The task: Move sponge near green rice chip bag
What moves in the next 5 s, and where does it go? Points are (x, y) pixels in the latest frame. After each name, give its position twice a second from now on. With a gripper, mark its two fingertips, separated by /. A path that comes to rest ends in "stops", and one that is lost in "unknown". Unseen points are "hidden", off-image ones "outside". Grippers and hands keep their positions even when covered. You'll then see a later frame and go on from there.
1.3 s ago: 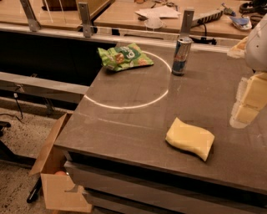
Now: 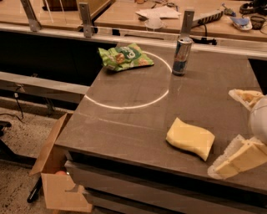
yellow sponge: (190, 138) (190, 138) (190, 138) (190, 138) (190, 138) (187, 139) (184, 138) (171, 124) (140, 90) (130, 80) (128, 74)
robot gripper with yellow fingers: (210, 173)/(230, 92) (203, 172)/(225, 98) (196, 171)/(221, 105) (190, 172)/(216, 110) (185, 169)/(209, 116) (183, 163)/(199, 125) (182, 157)/(194, 129) (170, 138)/(180, 116) (138, 103)/(149, 84) (128, 92)/(139, 76) (126, 86)/(136, 70)

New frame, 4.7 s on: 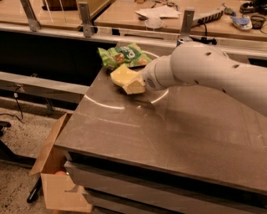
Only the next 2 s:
yellow sponge: (126, 77) (129, 73) (131, 72) (135, 73) (138, 74)
robot gripper with yellow fingers: (125, 89)/(135, 73) (126, 84)/(137, 69) (130, 85)/(146, 67) (136, 90)/(159, 66) (141, 95)/(172, 66)

